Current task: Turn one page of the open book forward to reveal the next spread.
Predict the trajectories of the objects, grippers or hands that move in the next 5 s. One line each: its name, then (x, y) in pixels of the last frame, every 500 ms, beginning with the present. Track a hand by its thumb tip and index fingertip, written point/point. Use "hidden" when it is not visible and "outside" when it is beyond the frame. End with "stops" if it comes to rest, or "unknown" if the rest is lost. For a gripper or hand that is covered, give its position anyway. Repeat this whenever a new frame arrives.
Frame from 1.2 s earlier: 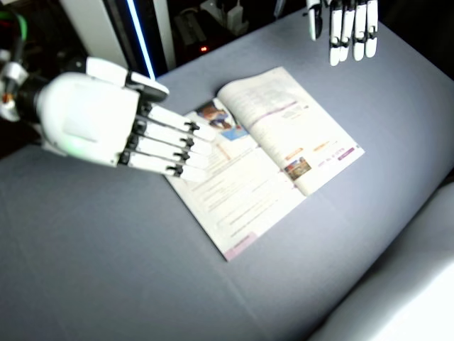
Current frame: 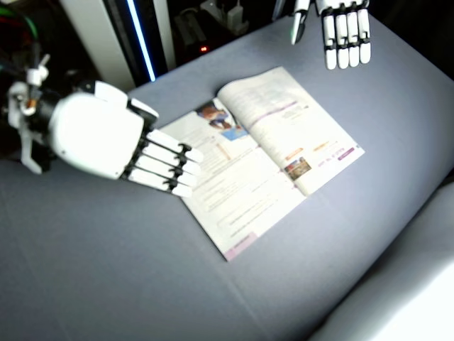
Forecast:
open book: (255, 158) (255, 158) (255, 158) (255, 158) (255, 158) (255, 158) (261, 157) (266, 156) (270, 156) stops
left robot hand: (157, 117)/(203, 157) (152, 121)/(195, 162) (150, 121)/(191, 162) (145, 123)/(187, 163) (139, 126)/(182, 166) (147, 122)/(189, 157) (154, 120)/(195, 154) (161, 119)/(201, 150) (168, 117)/(207, 147) (173, 115)/(216, 145) (196, 106)/(240, 136)

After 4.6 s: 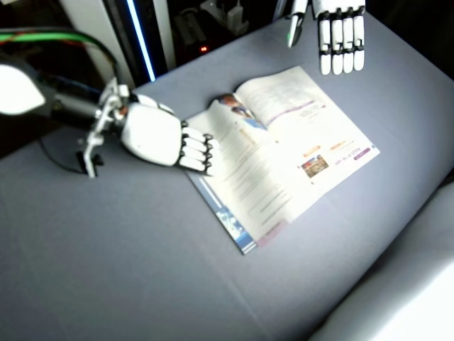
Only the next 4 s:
left robot hand: (175, 114)/(218, 145) (201, 104)/(245, 134) (221, 85)/(265, 112) (248, 70)/(291, 86) (262, 70)/(298, 84) (276, 70)/(305, 81) (286, 56)/(310, 63) (284, 29)/(307, 35) (277, 16)/(299, 26)
right robot hand: (289, 46)/(326, 74) (290, 45)/(326, 73) (294, 46)/(332, 72) (302, 42)/(343, 65) (309, 40)/(352, 62) (316, 38)/(361, 58) (323, 35)/(371, 53) (328, 31)/(379, 47) (328, 28)/(381, 43)

